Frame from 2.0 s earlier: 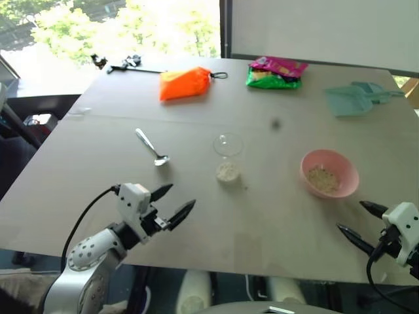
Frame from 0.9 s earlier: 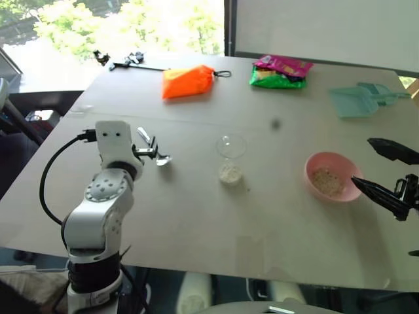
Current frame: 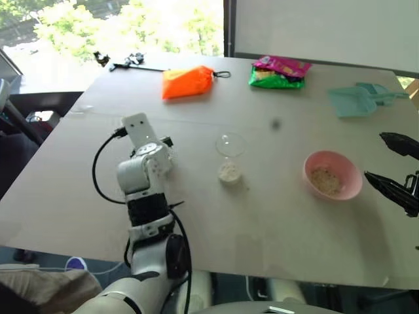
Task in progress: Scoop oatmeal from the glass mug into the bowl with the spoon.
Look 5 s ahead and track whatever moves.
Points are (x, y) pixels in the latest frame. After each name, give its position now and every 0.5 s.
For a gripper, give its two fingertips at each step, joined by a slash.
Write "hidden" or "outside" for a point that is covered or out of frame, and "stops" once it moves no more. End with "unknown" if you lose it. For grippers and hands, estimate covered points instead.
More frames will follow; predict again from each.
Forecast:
metal spoon: hidden hidden (156, 82) (227, 73) (234, 85) (233, 82) (233, 82) (230, 85) (274, 75) (282, 69) (293, 70)
left gripper: (136, 144)/(164, 137) (148, 144)/(153, 143) (153, 82)/(158, 81) (225, 71)/(228, 75) (234, 83)/(237, 89) (232, 80)/(234, 86) (232, 80)/(234, 86) (230, 68)/(240, 99) (181, 127)/(193, 135) (209, 132)/(219, 144) (224, 130)/(229, 135)
right gripper: (380, 134)/(364, 173) (378, 135)/(361, 171) (371, 73)/(336, 96) (257, 55)/(257, 62) (240, 63)/(238, 66) (242, 69)/(240, 73) (242, 69)/(240, 73) (244, 70)/(242, 73) (291, 61)/(289, 65) (300, 57)/(298, 61) (313, 60)/(311, 64)

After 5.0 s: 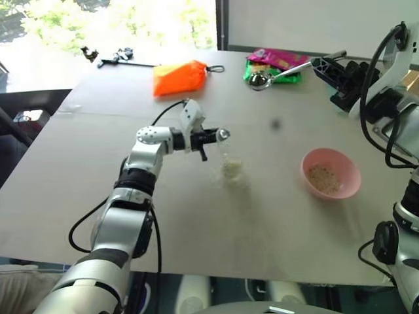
metal spoon: (293, 70) (276, 76) (259, 84) (238, 105) (230, 114) (232, 105) (236, 100) (237, 101) (245, 98) (258, 95) (288, 94)
glass mug with oatmeal: (233, 152) (222, 120) (220, 116) (223, 112) (225, 114) (225, 114) (225, 114) (224, 114) (227, 114) (235, 116) (257, 119)
left gripper: (224, 130)/(229, 135) (206, 100)/(211, 105) (202, 96)/(207, 101) (204, 91)/(208, 95) (209, 89)/(213, 94) (208, 90)/(211, 94) (208, 89)/(212, 94) (206, 89)/(210, 94) (210, 90)/(214, 95) (218, 92)/(222, 97) (242, 96)/(246, 100)
right gripper: (313, 60)/(311, 64) (292, 63)/(290, 68) (267, 76)/(265, 80) (245, 96)/(244, 100) (231, 109)/(228, 114) (238, 94)/(236, 97) (242, 87)/(240, 91) (244, 87)/(242, 91) (254, 83)/(252, 87) (271, 79)/(269, 83) (305, 78)/(303, 82)

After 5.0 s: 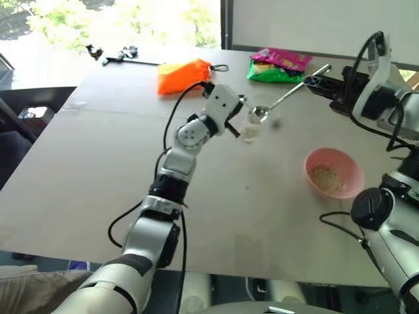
metal spoon: (288, 94) (326, 103) (338, 109) (356, 113) (367, 121) (383, 144) (376, 145) (352, 109) (307, 82) (264, 102) (221, 122)
glass mug with oatmeal: (257, 119) (288, 126) (290, 129) (288, 131) (295, 130) (302, 134) (297, 130) (283, 119) (260, 115) (236, 123) (212, 132)
left gripper: (242, 96)/(246, 100) (272, 101)/(276, 105) (277, 106)/(280, 110) (277, 107)/(280, 112) (283, 107)/(287, 112) (288, 111)/(291, 116) (284, 105)/(286, 110) (269, 94)/(272, 98) (245, 92)/(248, 96) (220, 104)/(225, 107) (196, 115)/(201, 118)
right gripper: (305, 78)/(303, 82) (344, 92)/(342, 96) (359, 97)/(357, 102) (380, 102)/(378, 107) (397, 110)/(395, 114) (416, 133)/(414, 137) (398, 131)/(396, 135) (366, 94)/(363, 99) (341, 71)/(336, 80) (336, 103)/(322, 123) (330, 134)/(309, 167)

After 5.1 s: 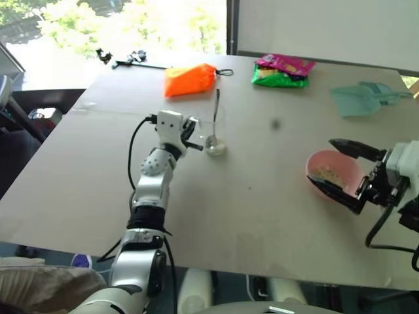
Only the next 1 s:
left gripper: (191, 118)/(196, 120) (180, 136)/(193, 144) (170, 159)/(191, 173)
right gripper: (329, 141)/(306, 175) (352, 160)/(329, 191) (374, 178)/(351, 204)

